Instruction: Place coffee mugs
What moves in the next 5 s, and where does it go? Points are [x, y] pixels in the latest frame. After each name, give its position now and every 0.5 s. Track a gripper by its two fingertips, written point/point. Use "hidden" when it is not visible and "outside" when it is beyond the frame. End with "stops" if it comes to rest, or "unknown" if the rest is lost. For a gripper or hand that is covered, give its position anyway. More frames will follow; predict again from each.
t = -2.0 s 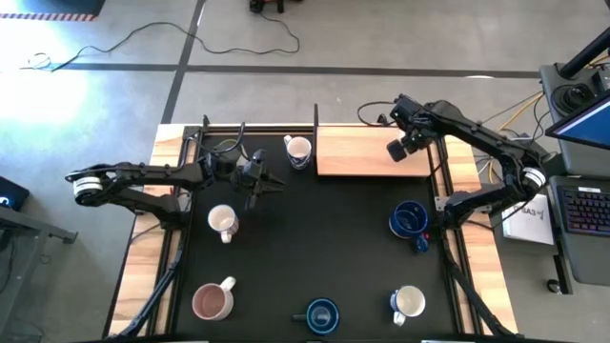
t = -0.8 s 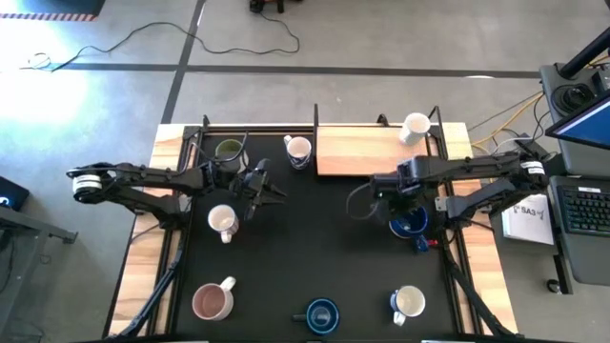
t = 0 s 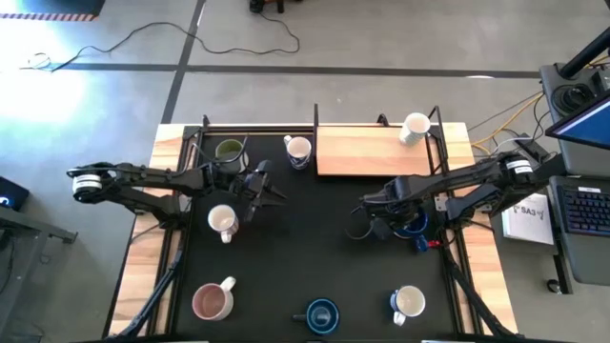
dark blue mug: [409, 222] [404, 208] [398, 193] [398, 172] [400, 169] [402, 167] [404, 165] stops
right gripper: [388, 221]/[402, 221] [386, 207]/[396, 207] [383, 192]/[390, 193] [384, 173]/[391, 173] [386, 173]/[393, 171] [388, 172]/[395, 169] [390, 171]/[397, 167] [391, 171]/[397, 167] [388, 167]/[401, 164] [393, 155]/[405, 161] [394, 153]/[405, 161]

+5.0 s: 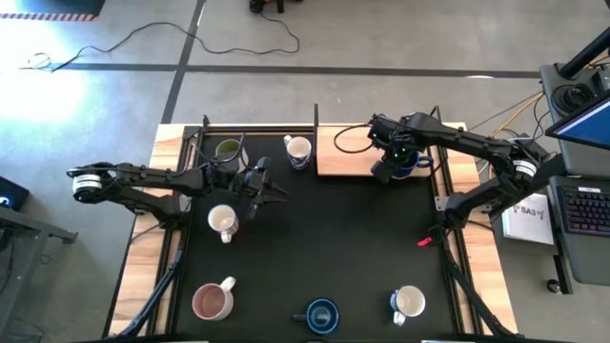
dark blue mug: [404, 162] [404, 162] [402, 158] [402, 157] [409, 159] [418, 160] stops
left gripper: [290, 193]/[288, 201] [290, 193]/[288, 201] [290, 194]/[288, 201] [290, 194]/[288, 201] [290, 193]/[288, 201] [290, 192]/[288, 199] [290, 190]/[288, 198] [290, 189]/[288, 197] [290, 189]/[288, 196] [290, 174]/[288, 182] [284, 167]/[281, 178]
right gripper: [394, 153]/[405, 161] [395, 152]/[402, 158] [393, 149]/[400, 155] [394, 147]/[400, 153] [400, 150]/[405, 155] [408, 151]/[414, 156] [410, 150]/[416, 155] [410, 148]/[417, 154] [408, 145]/[419, 154] [404, 144]/[416, 153] [400, 151]/[413, 158]

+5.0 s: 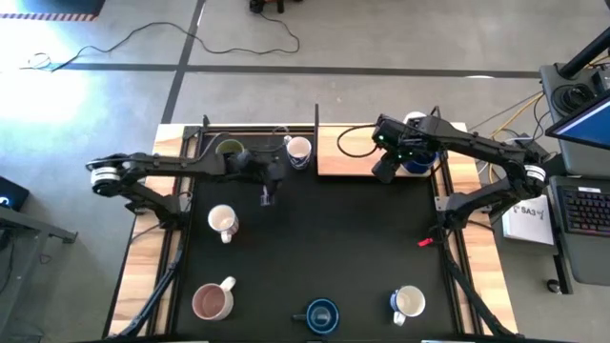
white mug with navy pattern: [298, 152] [298, 152] [298, 152] [300, 162] [301, 173] [302, 184] [318, 191] [329, 193] [332, 193] [330, 195] [325, 198]
left gripper: [284, 167]/[281, 178] [297, 158]/[291, 171] [298, 154]/[291, 167] [300, 163]/[293, 174] [302, 171]/[295, 182] [303, 179]/[297, 190] [318, 188]/[312, 196] [328, 191]/[320, 198] [331, 191]/[323, 199] [330, 191]/[321, 201] [324, 192]/[312, 204]
right gripper: [400, 151]/[413, 158] [402, 153]/[415, 160] [400, 159]/[414, 165] [399, 160]/[413, 165] [398, 162]/[412, 166] [397, 163]/[412, 167] [394, 172]/[408, 175] [388, 185]/[402, 186] [387, 186]/[401, 187] [386, 186]/[400, 187] [378, 185]/[393, 188]

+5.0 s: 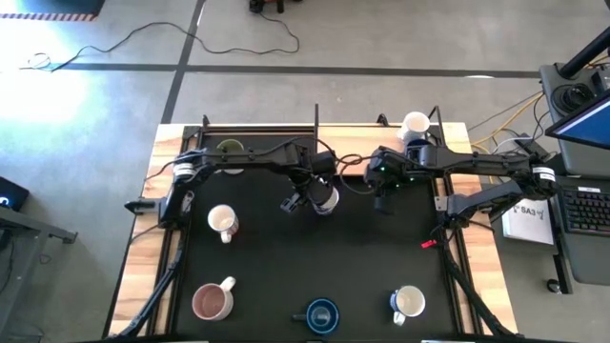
white mug with navy pattern: [325, 198] [325, 198] [325, 198] [325, 198] [325, 198] [330, 196] [344, 185] [360, 170] [371, 158] [380, 146] [383, 135]
left gripper: [324, 192]/[312, 204] [312, 190]/[302, 202] [300, 187]/[292, 200] [292, 192]/[285, 205] [290, 193]/[282, 207] [290, 192]/[282, 206] [291, 189]/[284, 203] [293, 187]/[287, 200] [293, 184]/[287, 197] [294, 181]/[288, 194] [293, 178]/[287, 191]
right gripper: [378, 185]/[393, 188] [364, 187]/[378, 191] [350, 189]/[363, 194] [335, 193]/[348, 199] [331, 196]/[341, 200] [335, 195]/[342, 199] [350, 185]/[356, 188] [367, 170]/[373, 173] [378, 157]/[385, 159] [388, 145]/[395, 146] [390, 134]/[396, 135]

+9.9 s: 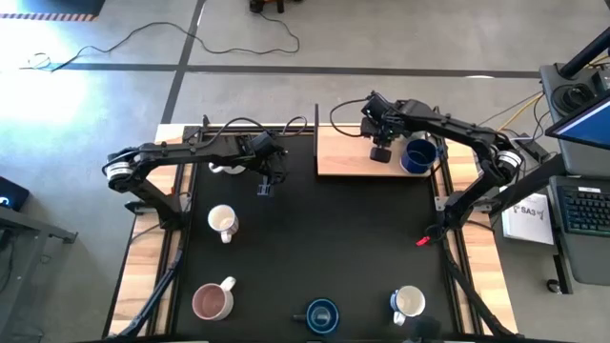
left gripper: [288, 171]/[282, 184] [288, 171]/[282, 184] [288, 171]/[282, 184] [288, 171]/[282, 184] [288, 171]/[282, 184] [286, 173]/[281, 186] [287, 177]/[280, 188] [291, 180]/[282, 190] [299, 180]/[289, 190] [304, 180]/[295, 190] [305, 183]/[295, 192]
right gripper: [390, 127]/[396, 131] [387, 125]/[395, 129] [387, 125]/[396, 129] [388, 125]/[397, 129] [386, 124]/[398, 129] [380, 129]/[394, 135] [375, 159]/[388, 162] [373, 205]/[387, 205] [385, 257]/[399, 252] [396, 292]/[407, 285] [399, 299]/[409, 288]

